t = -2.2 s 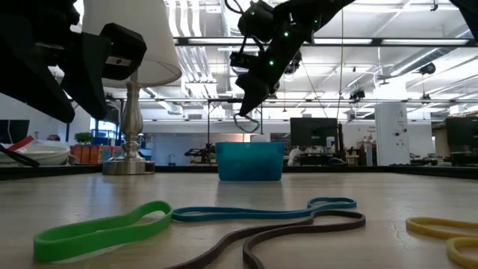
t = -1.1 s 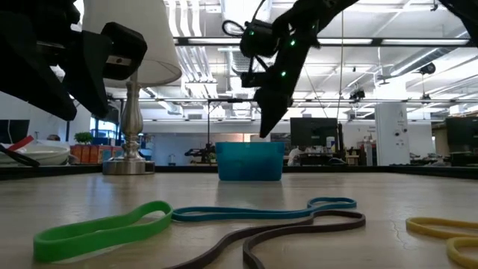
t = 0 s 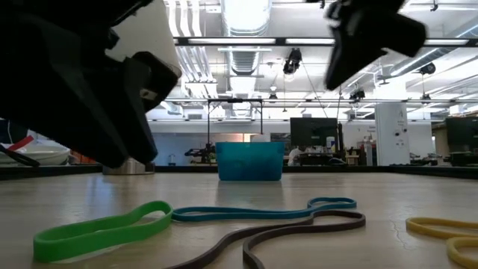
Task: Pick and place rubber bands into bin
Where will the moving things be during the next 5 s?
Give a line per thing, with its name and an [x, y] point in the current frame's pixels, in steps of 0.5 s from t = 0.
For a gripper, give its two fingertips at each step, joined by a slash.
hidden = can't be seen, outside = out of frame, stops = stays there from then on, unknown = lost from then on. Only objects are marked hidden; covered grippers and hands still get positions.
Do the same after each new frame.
wide green rubber band: [103, 232] [103, 232] [102, 232] [105, 227] [129, 195] [182, 126] [216, 110] [246, 107] [247, 118] [246, 126] [246, 130]
robot's left gripper: [145, 161]/[123, 163] [168, 170]/[153, 174] [167, 195]/[152, 203] [162, 214]/[150, 222] [161, 206]/[160, 206] [194, 112]/[194, 112] [216, 83]/[216, 83] [244, 94]/[244, 94] [245, 103]/[245, 103] [245, 112]/[245, 112] [242, 116]/[242, 116]
robot's right gripper: [327, 89]/[326, 86] [380, 43]/[379, 41] [386, 32]/[385, 30] stops

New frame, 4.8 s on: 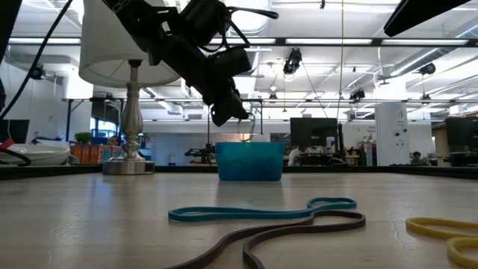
wide green rubber band: [246, 128] [246, 134] [246, 140] [249, 142] hidden hidden hidden hidden hidden hidden hidden
robot's left gripper: [244, 114]/[244, 114] [240, 116]/[242, 120] [239, 122]/[242, 127] [242, 123]/[245, 128] [240, 124]/[243, 128] [220, 114]/[219, 117] [133, 86]/[112, 85] [110, 69]/[81, 66] [108, 77]/[79, 76] stops
robot's right gripper: [387, 33]/[386, 31] [386, 33]/[386, 32] [386, 33]/[385, 32] [386, 33]/[385, 32] [386, 34]/[385, 32] [375, 39]/[373, 38] [346, 76]/[340, 76] [334, 160]/[328, 157] [330, 199]/[324, 197] [335, 209]/[330, 207] [351, 218]/[351, 218]

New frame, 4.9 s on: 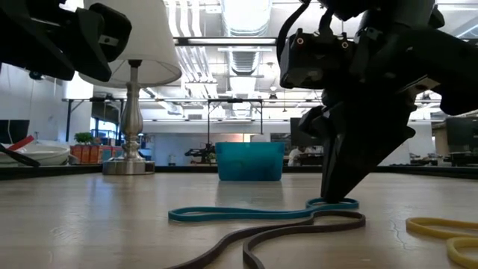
blue rubber band: [263, 211] [270, 207] [267, 167] [263, 127] [258, 107] [253, 117] [247, 127] [254, 143] hidden hidden hidden
robot's left gripper: [108, 77]/[80, 76] [108, 77]/[79, 76] [108, 77]/[80, 76] [108, 77]/[79, 76] [107, 79]/[79, 78] [106, 83]/[77, 82] [106, 82]/[78, 81] [106, 82]/[78, 81] [106, 82]/[78, 81] [108, 79]/[79, 77] [113, 67]/[85, 64]
robot's right gripper: [350, 218]/[349, 217] [335, 186]/[335, 186] [280, 100]/[280, 100] [268, 61]/[268, 61] [260, 49]/[260, 49] [248, 50]/[248, 50] [247, 85]/[247, 85] [254, 118]/[254, 118] [252, 127]/[253, 126] [257, 122]/[257, 121] [308, 102]/[302, 103]

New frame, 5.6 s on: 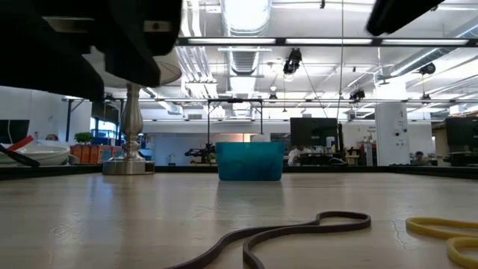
brown rubber band: [268, 240] [268, 240] [268, 240] [268, 240] [268, 240] [270, 241] [151, 217] [109, 193] stops
robot's left gripper: [153, 87]/[110, 96] [220, 71]/[182, 79] [295, 69]/[272, 62] [274, 148]/[252, 147] [317, 179]/[295, 189] [293, 265]/outside [162, 241]/[136, 255] [134, 124]/[121, 126] [115, 161]/[98, 167] [100, 211]/[78, 219] [97, 214]/[95, 215]
robot's right gripper: [377, 33]/[368, 36] outside outside [400, 11]/[393, 15] [431, 2]/[422, 7] outside/[430, 3] outside/[432, 4] outside/[432, 1] stops

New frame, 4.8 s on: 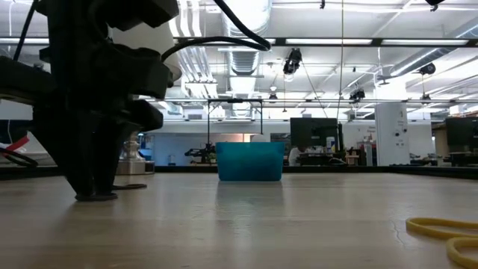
brown rubber band: [109, 193] [113, 187] [149, 166] [201, 131] [219, 130] [237, 130] [252, 137] hidden hidden hidden hidden
robot's left gripper: [101, 212]/[87, 217] [122, 201]/[122, 201] [170, 135]/[170, 135] [211, 70]/[211, 70] [251, 34]/[251, 34] [247, 75]/[247, 75] [249, 103]/[249, 103] [247, 112]/[250, 116] [219, 114]/[221, 119] [197, 85]/[194, 88] [182, 57]/[179, 62]
robot's right gripper: outside outside outside/[431, 2] outside/[428, 3] outside/[422, 2] outside/[421, 2] outside/[417, 1] outside/[417, 2] [434, 67]/[426, 70] [429, 88]/[416, 95] [426, 172]/[413, 174]

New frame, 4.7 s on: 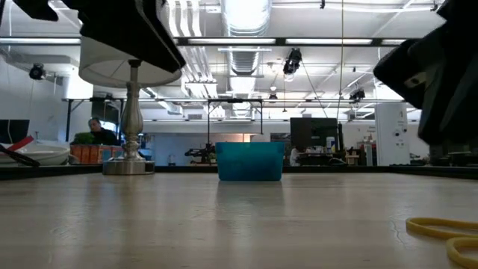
yellow rubber band: [453, 240] [453, 231] [452, 234] [451, 238] [451, 239] [450, 238] [433, 217] [349, 157] [274, 97] [259, 98] [252, 114]
robot's left gripper: [184, 69]/[180, 72] [181, 58]/[178, 63] [181, 59]/[177, 63] [179, 61]/[175, 65] [179, 61]/[175, 66] [179, 61]/[175, 66] [179, 61]/[175, 66] [179, 61]/[175, 66] [174, 60]/[170, 65] [162, 61]/[155, 67] [161, 61]/[154, 66]
robot's right gripper: [443, 133]/[427, 136] [453, 219]/[437, 218] [446, 230]/[431, 230] [411, 157]/[398, 161] [425, 221]/[413, 219] [412, 229]/[409, 228] [371, 199]/[371, 199] [292, 79]/[292, 79] [256, 25]/[256, 25] [255, 45]/[255, 45] [247, 76]/[247, 76]

